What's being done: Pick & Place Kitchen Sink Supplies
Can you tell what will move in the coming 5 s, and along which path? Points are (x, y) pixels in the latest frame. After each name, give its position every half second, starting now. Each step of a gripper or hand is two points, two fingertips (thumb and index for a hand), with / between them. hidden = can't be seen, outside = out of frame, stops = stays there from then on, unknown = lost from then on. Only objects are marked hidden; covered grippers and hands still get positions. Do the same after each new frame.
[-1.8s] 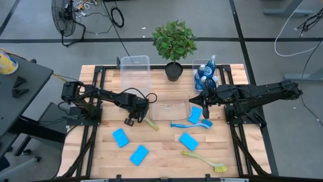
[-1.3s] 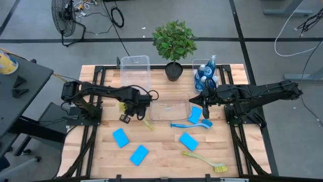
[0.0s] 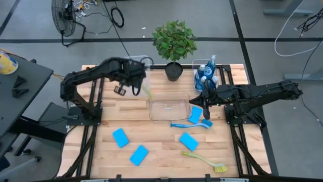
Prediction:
yellow-green dish brush: (136, 84) (132, 72) (127, 60) (128, 60) (130, 62) (127, 62) (124, 62) stops
human hand: outside outside (106, 178)/(100, 164) (112, 173)/(107, 159) (116, 169)/(112, 156) (116, 169)/(112, 156) (117, 168)/(113, 154) (118, 169)/(115, 154) (122, 177)/(121, 167) outside outside
robot's left gripper: (130, 78)/(130, 80) (120, 56)/(119, 58) (120, 50)/(119, 52) (123, 54)/(121, 55) (124, 57)/(122, 58) (125, 58)/(124, 60) (126, 58)/(124, 61) (127, 56)/(124, 61) (132, 58)/(128, 63) (136, 67)/(134, 73) (143, 93)/(141, 100)

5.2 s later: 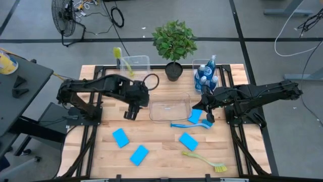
robot's left gripper: (144, 100)/(142, 108) (149, 114)/(146, 122) (149, 114)/(147, 121) (149, 113)/(147, 121) (149, 113)/(147, 121) (150, 111)/(148, 119) stops
robot's right gripper: (193, 108)/(193, 108) (199, 119)/(199, 119) (207, 125)/(207, 125) (205, 128)/(205, 126) (204, 130)/(202, 122) (200, 130)/(200, 122) (200, 129)/(200, 121) (200, 128)/(200, 123) (201, 128)/(201, 126) (206, 125)/(205, 123) (203, 118)/(203, 116)

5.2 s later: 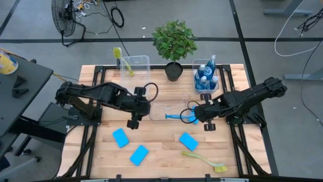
blue dish brush: (189, 115) (183, 110) (177, 104) (172, 99) (169, 99) (168, 99) (168, 99) (168, 99) (159, 95) (143, 80) (136, 60)
robot's left gripper: (148, 106)/(147, 114) (155, 93)/(154, 102) (159, 93)/(158, 101) (158, 98)/(156, 106) (155, 96)/(154, 104) (153, 93)/(151, 100) (155, 97)/(154, 101) (155, 99)/(154, 102) (149, 97)/(149, 100) (132, 82)/(133, 85) (127, 65)/(129, 67)
robot's right gripper: (200, 115)/(200, 113) (193, 103)/(193, 101) (182, 99)/(183, 97) (178, 103)/(178, 101) (176, 101)/(176, 99) (174, 102)/(174, 99) (173, 101)/(173, 99) (172, 101)/(172, 98) (174, 99)/(175, 94) (185, 86)/(186, 81) (185, 84)/(186, 81)

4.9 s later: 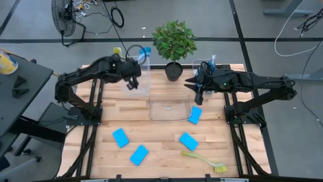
blue dish brush: (137, 64) (135, 44) (139, 52) (138, 61) (139, 63) (140, 66) stops
robot's left gripper: (128, 68)/(130, 71) (131, 52)/(134, 53) (134, 58)/(137, 60) (135, 65)/(138, 66) (135, 69)/(138, 70) (134, 69)/(141, 72) (139, 64)/(145, 70) (147, 73)/(152, 80) (147, 102)/(148, 111) (144, 117)/(144, 127) (132, 121)/(131, 131)

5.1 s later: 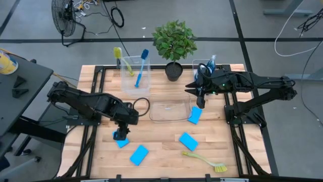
blue sponge: (121, 138) (121, 138) (121, 138) (121, 138) (121, 138) (120, 138) (120, 138) (119, 138) (117, 139) (114, 141) (118, 137)
robot's left gripper: (132, 122)/(130, 132) (133, 127)/(128, 135) (132, 133)/(127, 141) (130, 139)/(124, 146) (126, 137)/(120, 144) (123, 137)/(118, 143) (123, 137)/(119, 142) (126, 137)/(121, 142) (123, 139)/(120, 143) (121, 142)/(121, 142) (119, 137)/(119, 137)

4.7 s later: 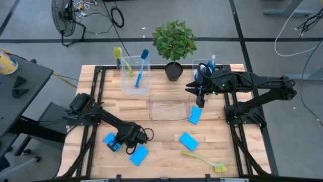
blue sponge: (113, 142) (122, 134) (131, 125) (141, 114) (152, 108) (160, 104) (160, 107) (163, 110) stops
robot's left gripper: (118, 141)/(118, 141) (123, 135)/(123, 135) (132, 125)/(132, 125) (144, 112)/(144, 112) (156, 100)/(156, 100) (162, 99)/(162, 99) (162, 103)/(162, 103) (162, 101)/(161, 104) (160, 101)/(159, 107) (152, 114)/(151, 120) (151, 126)/(150, 132)

